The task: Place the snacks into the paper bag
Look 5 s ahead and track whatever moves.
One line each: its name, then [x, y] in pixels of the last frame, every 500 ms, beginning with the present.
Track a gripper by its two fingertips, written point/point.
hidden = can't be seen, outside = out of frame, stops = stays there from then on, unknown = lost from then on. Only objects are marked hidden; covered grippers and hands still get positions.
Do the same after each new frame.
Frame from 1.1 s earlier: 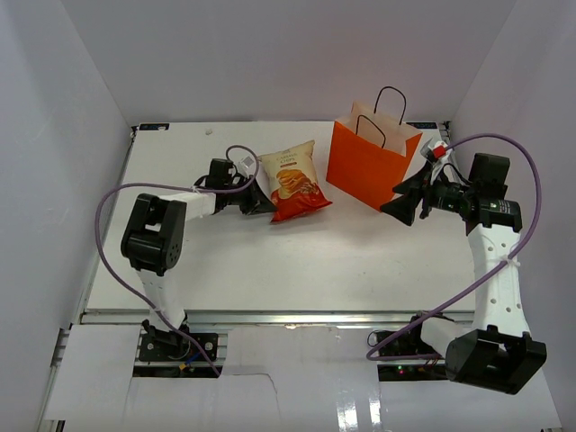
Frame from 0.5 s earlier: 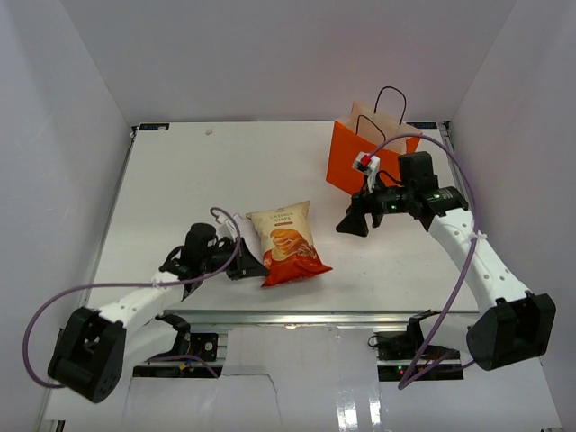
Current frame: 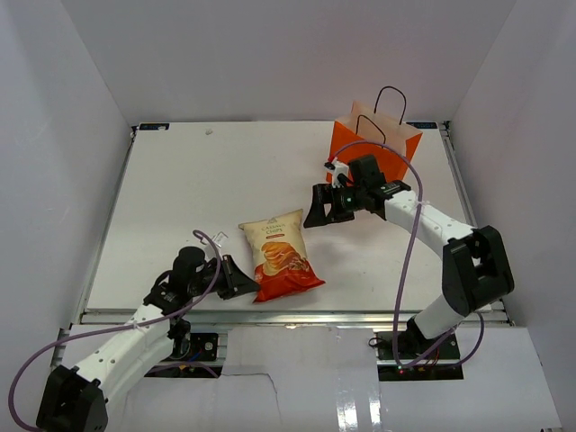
cream and red cassava chips bag: [281, 257] [276, 259] [273, 258] [271, 257] [271, 254] [279, 246] [312, 183] [366, 91] [404, 46] [398, 68] [380, 88]
robot's left gripper: [260, 287]/[260, 286] [256, 295]/[256, 295] [255, 296]/[256, 296] [255, 297]/[256, 296] [254, 297]/[256, 294] [245, 260]/[257, 256] [232, 245]/[243, 246] [232, 250]/[244, 251] [233, 251]/[245, 251] [235, 251]/[247, 251] [237, 249]/[249, 249]
robot's right gripper: [304, 225]/[323, 222] [289, 229]/[307, 231] [276, 223]/[290, 226] [267, 224]/[282, 228] [268, 225]/[273, 226] [273, 224]/[275, 222] [293, 167]/[294, 162] [362, 69]/[364, 65] [426, 16]/[430, 13] [416, 43]/[420, 41] [393, 56]/[396, 53]

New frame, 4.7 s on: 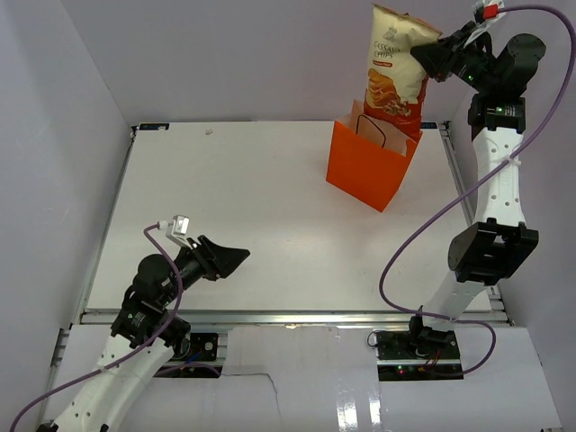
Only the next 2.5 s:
cream and red cassava chips bag: [397, 75] [374, 96] [370, 132] [370, 146] stops
robot's left gripper: [236, 251]/[248, 250] [237, 249]/[249, 248] [234, 249]/[249, 248] [226, 238]/[242, 236] [221, 236]/[240, 235] [217, 241]/[237, 240]
robot's right gripper: [412, 47]/[416, 45] [384, 66]/[388, 64] [383, 89]/[409, 72] [406, 167]/[436, 152] [406, 209]/[436, 203] [412, 206]/[444, 204]

